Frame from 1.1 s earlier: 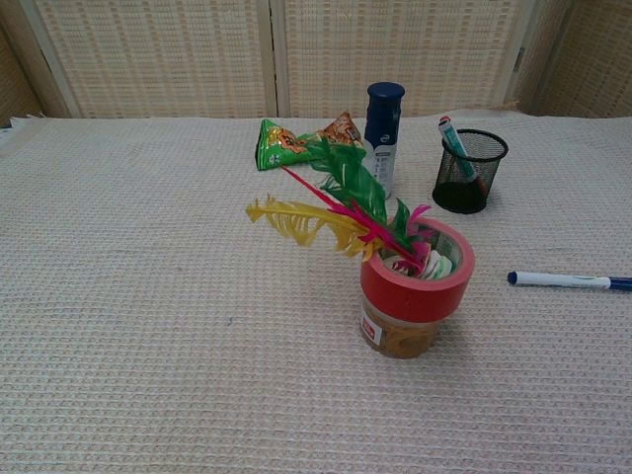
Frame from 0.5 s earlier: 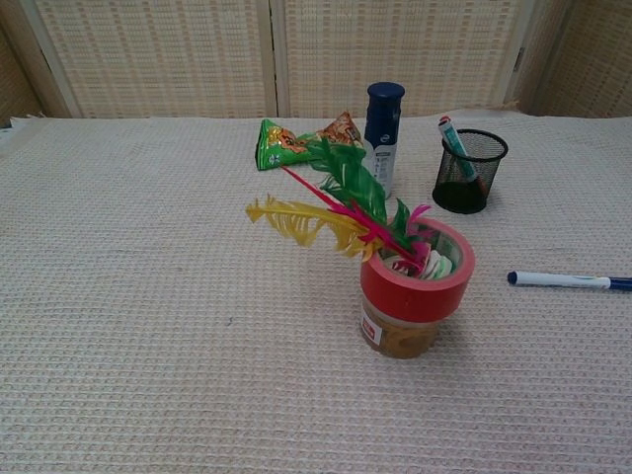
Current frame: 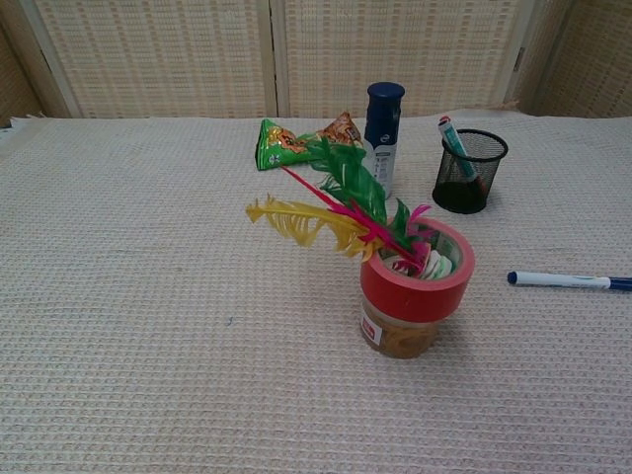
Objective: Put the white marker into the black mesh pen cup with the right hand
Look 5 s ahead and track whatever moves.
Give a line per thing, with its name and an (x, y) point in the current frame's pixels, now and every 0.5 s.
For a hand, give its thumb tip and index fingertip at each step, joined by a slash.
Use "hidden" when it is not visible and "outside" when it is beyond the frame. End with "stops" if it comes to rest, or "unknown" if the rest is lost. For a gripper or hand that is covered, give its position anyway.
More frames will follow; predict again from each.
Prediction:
white marker with blue cap: (573, 281) (573, 281) (573, 281) (573, 281) (573, 281) (573, 281) (573, 282) (564, 275) (549, 264) (488, 171) (527, 64)
right robot hand: outside (526, 266)/(498, 242) (534, 267)/(507, 244) (552, 272)/(528, 248) (545, 282)/(522, 258) (541, 286)/(522, 266) (536, 286)/(524, 271) (530, 278)/(520, 264) (521, 265)/(512, 249) (515, 145)/(506, 129) (554, 38)/(545, 19)

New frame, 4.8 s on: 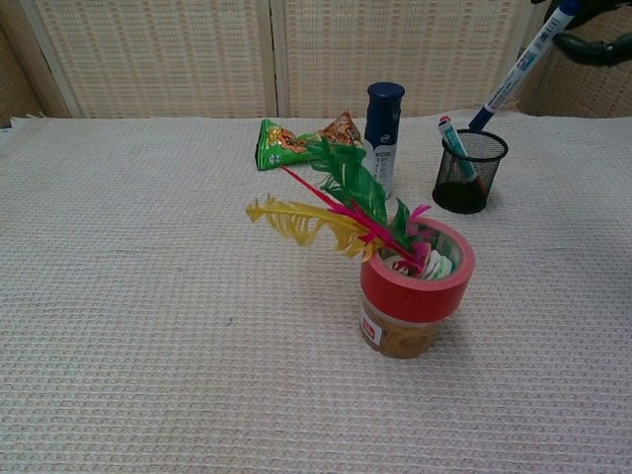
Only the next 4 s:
white marker with blue cap: (525, 64) (529, 64) (492, 94) (489, 127) (482, 139) (475, 151) (471, 159) stops
red marker: (465, 156) (465, 156) (465, 156) (464, 155) (457, 149) stops
right robot hand: (555, 39)/(546, 19) (553, 37)/(544, 20) (509, 68)/(498, 44) (499, 103)/(490, 81) (488, 119)/(481, 98) (483, 129)/(474, 105) (481, 107)/(466, 70) outside outside

